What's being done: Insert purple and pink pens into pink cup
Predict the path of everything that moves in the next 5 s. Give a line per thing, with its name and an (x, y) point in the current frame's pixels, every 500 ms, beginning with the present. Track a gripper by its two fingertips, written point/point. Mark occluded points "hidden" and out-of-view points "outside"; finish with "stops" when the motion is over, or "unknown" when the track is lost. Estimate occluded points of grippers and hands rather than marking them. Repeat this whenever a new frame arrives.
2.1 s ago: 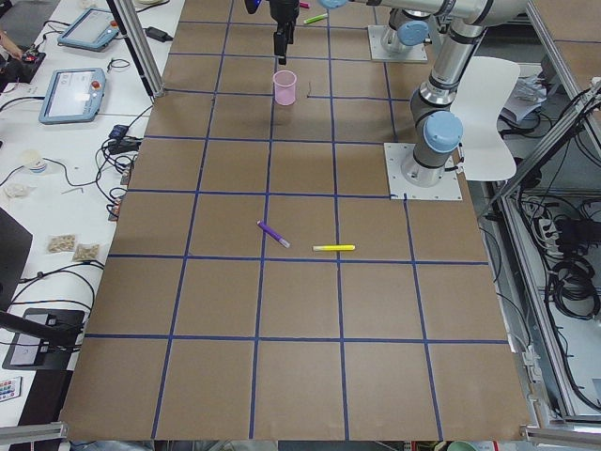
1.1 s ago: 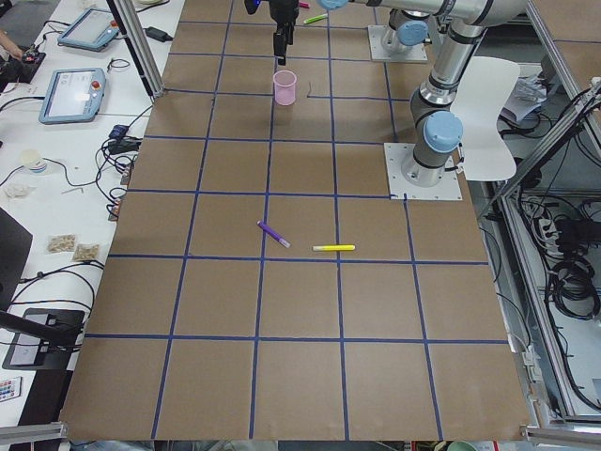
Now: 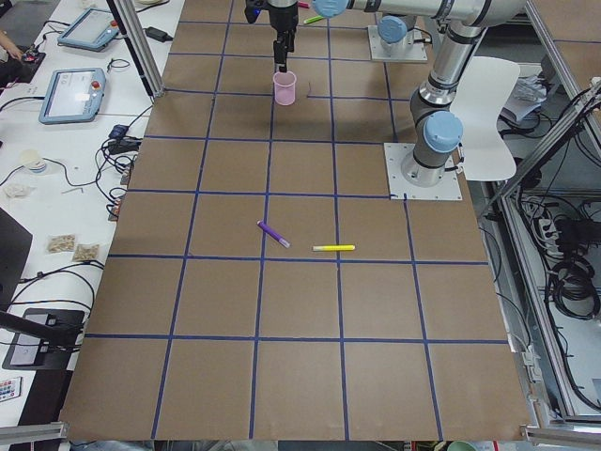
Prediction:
purple pen: (273, 234) (273, 234) (273, 234) (273, 234) (273, 234) (273, 234) (273, 234) (273, 235) (273, 236) (272, 232) (268, 223)
pink pen: (298, 4) hidden hidden hidden (298, 4) (298, 4) (298, 4) hidden hidden hidden (280, 8)
robot's left gripper: (284, 74)/(290, 55) (285, 105)/(292, 85) (274, 155)/(285, 135) (263, 189)/(277, 170) (251, 214)/(269, 197) (252, 231)/(271, 215) (253, 233)/(272, 217) (255, 233)/(271, 219) (259, 231)/(268, 223) (261, 228)/(265, 224) (256, 217)/(260, 214)
robot's right gripper: outside outside (294, 1)/outside (296, 8)/outside (298, 11)/(307, 2) (300, 11)/(306, 5) (301, 12)/(306, 6) (302, 12)/(306, 8) (303, 8)/(304, 7) outside (289, 5)/(291, 4)

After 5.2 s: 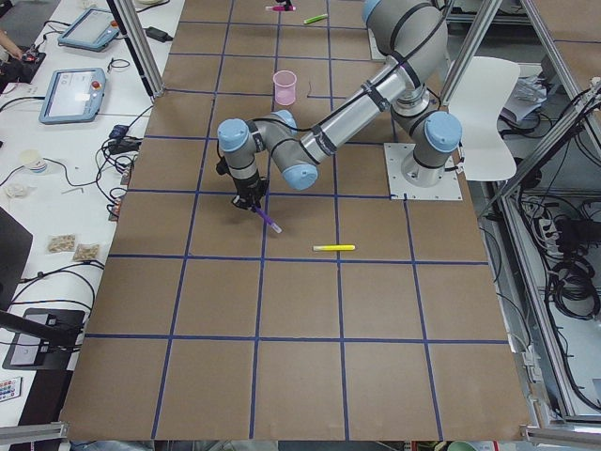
purple pen: (267, 219) (268, 203) (269, 193) (269, 186) (268, 180) (267, 179) (267, 173) (263, 122) (265, 92) (270, 80) (275, 69)
pink pen: (280, 8) (288, 38) (290, 55) (292, 69) (293, 74) (292, 78) hidden (283, 85) stops
robot's left gripper: (255, 211)/(258, 208) (255, 195)/(259, 192) (257, 187)/(261, 184) (255, 176)/(259, 173) (255, 172)/(258, 169) (255, 171)/(258, 168) (254, 165)/(257, 162) (250, 113)/(253, 110) (249, 67)/(252, 63) (251, 48)/(253, 45) (261, 60)/(263, 56)
robot's right gripper: (289, 13)/(291, 12) (298, 41)/(299, 40) (301, 55)/(303, 55) (301, 69)/(303, 68) (302, 73)/(305, 72) (299, 72)/(307, 70) (283, 45)/(300, 41) (279, 12)/(293, 4) outside outside outside

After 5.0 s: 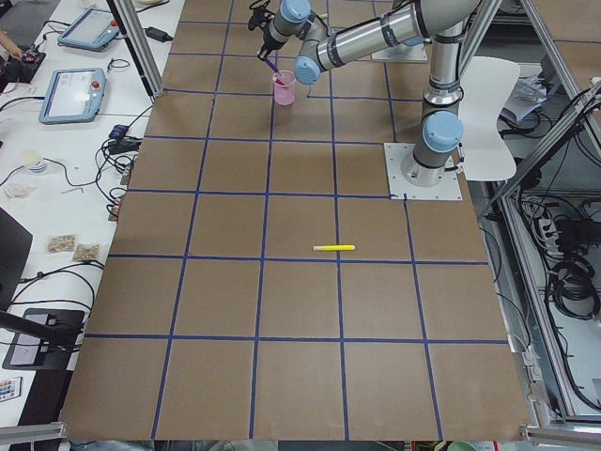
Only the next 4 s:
purple pen: (274, 69) (278, 72) (282, 75) (284, 78) stops
robot's left gripper: (260, 59)/(263, 56) (265, 63)/(267, 59) (270, 66)/(272, 63) (271, 71)/(275, 65) (264, 71)/(273, 57) (260, 73)/(268, 56) (275, 75)/(282, 57) (279, 71)/(285, 53) (281, 72)/(286, 54)

